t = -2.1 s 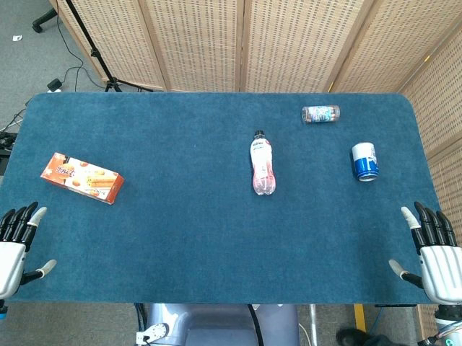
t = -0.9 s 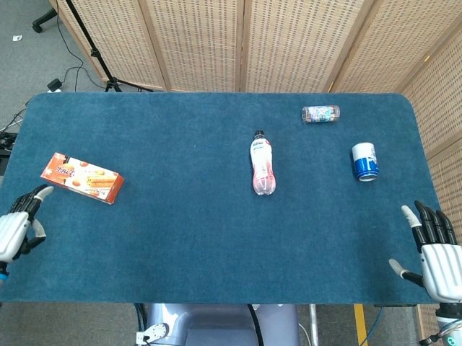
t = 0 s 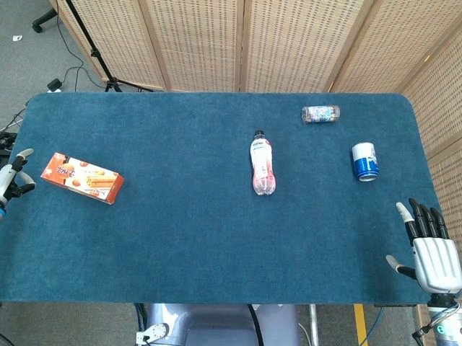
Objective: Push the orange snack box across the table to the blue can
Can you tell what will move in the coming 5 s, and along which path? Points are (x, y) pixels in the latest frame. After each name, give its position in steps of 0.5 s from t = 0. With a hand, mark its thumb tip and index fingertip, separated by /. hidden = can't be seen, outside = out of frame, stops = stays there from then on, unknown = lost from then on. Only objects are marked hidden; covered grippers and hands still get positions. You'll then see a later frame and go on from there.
orange snack box: (82, 178) (82, 178) (86, 179) (106, 181) (138, 188) (180, 200) (223, 214) (263, 225) (284, 230) (290, 231) (290, 231)
left robot hand: (21, 173)/(32, 150) (29, 164)/(38, 145) (45, 168)/(56, 150) (62, 171)/(74, 152) (95, 176)/(110, 157) (136, 188)/(152, 169) (178, 202)/(196, 184) (216, 218)/(236, 200) (227, 220)/(246, 200) (215, 212)/(231, 186) (154, 211)/(153, 154)
right robot hand: (387, 257)/(398, 204) (386, 255)/(396, 202) (388, 253)/(400, 201) (389, 253)/(403, 200) (390, 253)/(404, 200) (392, 253)/(406, 200) (394, 253)/(410, 199) (395, 253)/(411, 199) (394, 254)/(410, 200) (393, 254)/(409, 200) (386, 255)/(398, 202)

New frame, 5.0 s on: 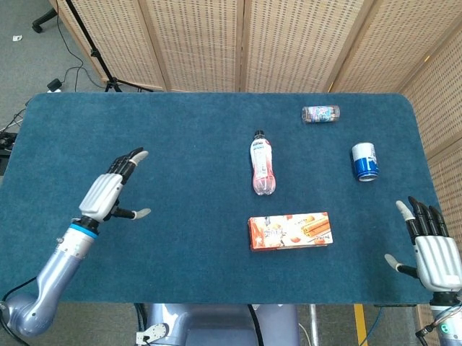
orange snack box: (290, 231) (290, 231) (290, 231) (290, 231) (290, 231) (290, 231) (301, 231) (327, 232) (345, 232) stops
left robot hand: (149, 210)/(147, 152) (90, 217)/(77, 159) (67, 227)/(47, 169) (61, 228)/(39, 170) (61, 227)/(40, 170) (62, 227)/(42, 170) (65, 230)/(46, 172) (69, 232)/(53, 174) (71, 232)/(55, 174) stops
right robot hand: (385, 255)/(398, 202) (350, 264)/(342, 211) (300, 269)/(274, 227) (263, 266)/(233, 241) (237, 258)/(217, 247) (234, 250)/(223, 242) (257, 239)/(247, 231) (287, 230)/(280, 219) (314, 216)/(307, 203) (329, 218)/(315, 198) (337, 233)/(311, 203)

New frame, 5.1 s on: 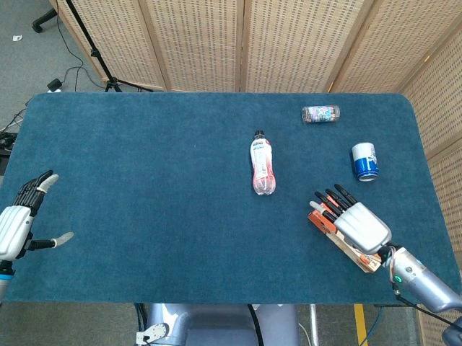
orange snack box: (349, 233) (349, 233) (348, 232) (343, 225) (338, 213) (333, 200) (329, 189) (328, 187) (328, 187) (327, 182) (323, 167)
right robot hand: (338, 235)/(310, 203) (373, 259)/(345, 218) (380, 270)/(357, 228) (364, 265)/(343, 220) (358, 252)/(339, 207) (350, 237)/(334, 191) (338, 220)/(325, 173) (331, 205)/(321, 157) (347, 226)/(333, 181) (340, 220)/(327, 174) (333, 200)/(325, 154)

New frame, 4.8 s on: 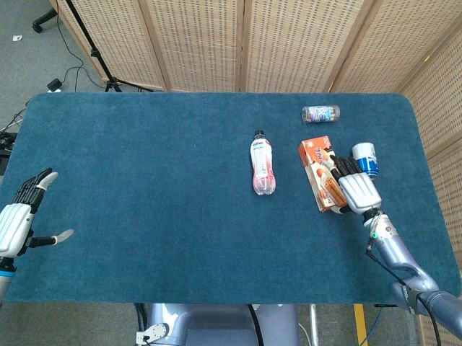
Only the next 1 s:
orange snack box: (323, 174) (322, 154) (322, 154)
left robot hand: (73, 231)/(57, 173) (74, 231)/(58, 173) (64, 234)/(46, 177)
right robot hand: (332, 208)/(323, 161) (334, 184)/(331, 138) (350, 206)/(351, 155)

